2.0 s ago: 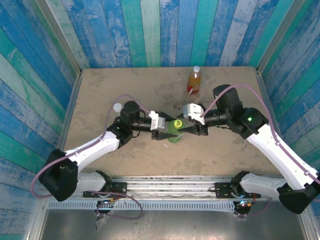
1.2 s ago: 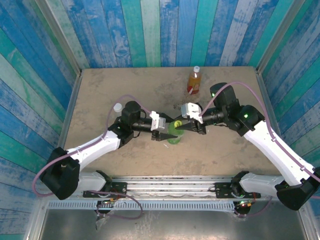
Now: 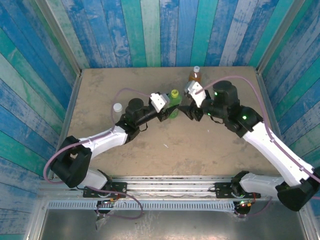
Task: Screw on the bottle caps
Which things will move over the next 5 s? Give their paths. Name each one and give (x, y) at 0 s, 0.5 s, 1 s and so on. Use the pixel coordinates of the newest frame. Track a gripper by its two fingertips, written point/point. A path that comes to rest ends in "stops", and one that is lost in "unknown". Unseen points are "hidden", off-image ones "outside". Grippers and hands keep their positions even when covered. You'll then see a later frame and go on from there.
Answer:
green plastic bottle: (174, 104) (178, 125) (178, 125) (178, 123) (177, 111) (178, 111) (181, 120) (182, 127) (182, 125) (183, 118) (183, 112)
yellow bottle cap: (174, 93) (181, 117) (181, 116) (181, 113) (181, 98) (182, 98) (184, 108) (186, 116) (185, 113) (184, 105) (184, 98)
robot's left gripper: (172, 96)/(178, 105) (181, 116)/(181, 129) (182, 119)/(180, 131) (180, 112)/(182, 124) (176, 98)/(183, 107) (180, 96)/(186, 106) (185, 113)/(185, 125) (185, 117)/(185, 129) (186, 116)/(185, 128) (183, 106)/(186, 117) (179, 100)/(184, 109)
robot's right gripper: (177, 106)/(185, 95) (180, 120)/(182, 107) (179, 122)/(179, 115) (178, 114)/(179, 108) (178, 94)/(182, 91) (181, 99)/(190, 89) (185, 112)/(189, 100) (183, 117)/(184, 109) (182, 117)/(183, 111) (180, 106)/(183, 100) (178, 97)/(183, 94)

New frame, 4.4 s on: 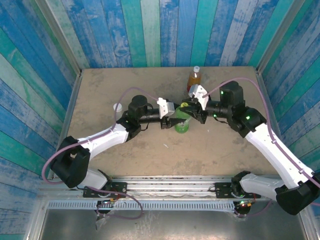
green plastic bottle: (182, 119) (183, 113) (183, 107) (180, 99) (174, 92) stops
yellow bottle cap: (185, 106) (184, 100) (184, 93) (181, 85) (175, 79) stops
robot's left gripper: (184, 108)/(186, 119) (179, 100)/(184, 110) (174, 97)/(184, 114) (160, 107)/(172, 121) (156, 106)/(169, 120) (153, 96)/(167, 109) (113, 73)/(132, 79) (83, 102)/(100, 97) (87, 113)/(103, 108) (90, 112)/(105, 107) (94, 111)/(110, 108)
robot's right gripper: (181, 108)/(183, 103) (178, 98)/(183, 94) (183, 95)/(188, 92) (174, 86)/(178, 83) (170, 80)/(174, 77) (168, 80)/(182, 70) (200, 88)/(219, 80) (223, 105)/(242, 103) (221, 110)/(239, 109) (218, 109)/(236, 108) (216, 108)/(233, 106)

